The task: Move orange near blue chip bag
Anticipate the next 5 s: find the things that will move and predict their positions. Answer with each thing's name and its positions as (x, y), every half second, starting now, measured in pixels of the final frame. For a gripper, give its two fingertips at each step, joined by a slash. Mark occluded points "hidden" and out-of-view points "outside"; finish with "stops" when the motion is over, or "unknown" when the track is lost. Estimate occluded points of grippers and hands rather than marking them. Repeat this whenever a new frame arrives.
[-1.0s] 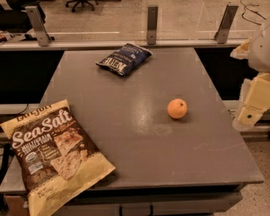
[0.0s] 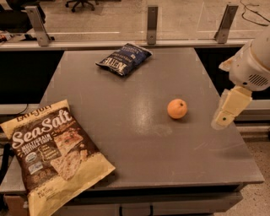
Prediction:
orange: (177, 109) (177, 109) (177, 109) (177, 108) (177, 107) (176, 103) (176, 92) (184, 71) (178, 67) (160, 62) (146, 59)
robot gripper: (216, 125)/(220, 67) (202, 121)/(212, 69) (193, 119)/(205, 73) (185, 118)/(195, 82) (178, 117)/(184, 91) (172, 113)/(177, 93) (172, 103)/(177, 84) (178, 82)/(184, 62) (172, 79)/(177, 59) (155, 72)/(161, 54) (142, 68)/(147, 52)

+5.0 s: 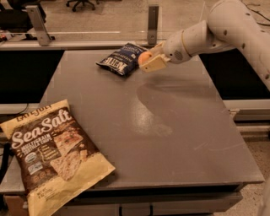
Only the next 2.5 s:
orange: (146, 59) (143, 61) (142, 64) (139, 68) (137, 70) (138, 71)
robot gripper: (142, 68)/(147, 52) (139, 70)/(144, 55) (138, 72)/(144, 57) (135, 78)/(144, 56) (135, 82)/(147, 51) (155, 73)/(169, 41)

